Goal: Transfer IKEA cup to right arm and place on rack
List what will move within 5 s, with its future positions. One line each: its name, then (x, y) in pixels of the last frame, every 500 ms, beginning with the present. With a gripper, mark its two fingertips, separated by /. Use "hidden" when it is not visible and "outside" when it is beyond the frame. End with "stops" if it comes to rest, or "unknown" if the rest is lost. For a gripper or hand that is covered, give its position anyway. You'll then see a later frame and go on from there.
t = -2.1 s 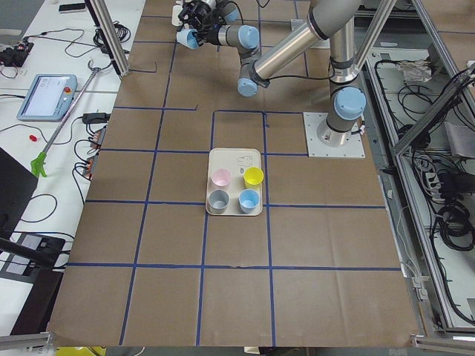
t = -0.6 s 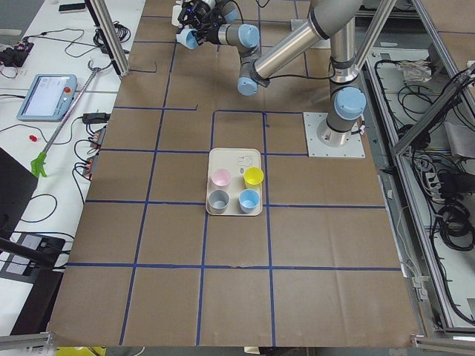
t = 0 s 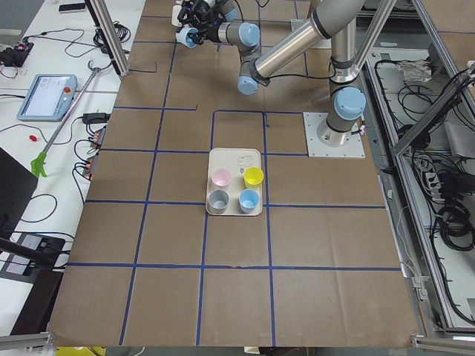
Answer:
light blue cup: (187, 37) (182, 29) (178, 21) (173, 14) hidden hidden hidden hidden hidden hidden hidden
robot's left gripper: (189, 35)/(196, 28) (190, 38)/(202, 26) (197, 46)/(208, 32) (201, 56)/(208, 39) (205, 72)/(207, 55) (214, 72)/(213, 56) (219, 67)/(217, 53) (217, 66)/(215, 52) stops
robot's right gripper: (179, 35)/(187, 45) (178, 34)/(187, 45) (173, 24)/(181, 36) (165, 8)/(171, 20) outside/(164, 3) outside outside outside outside outside outside

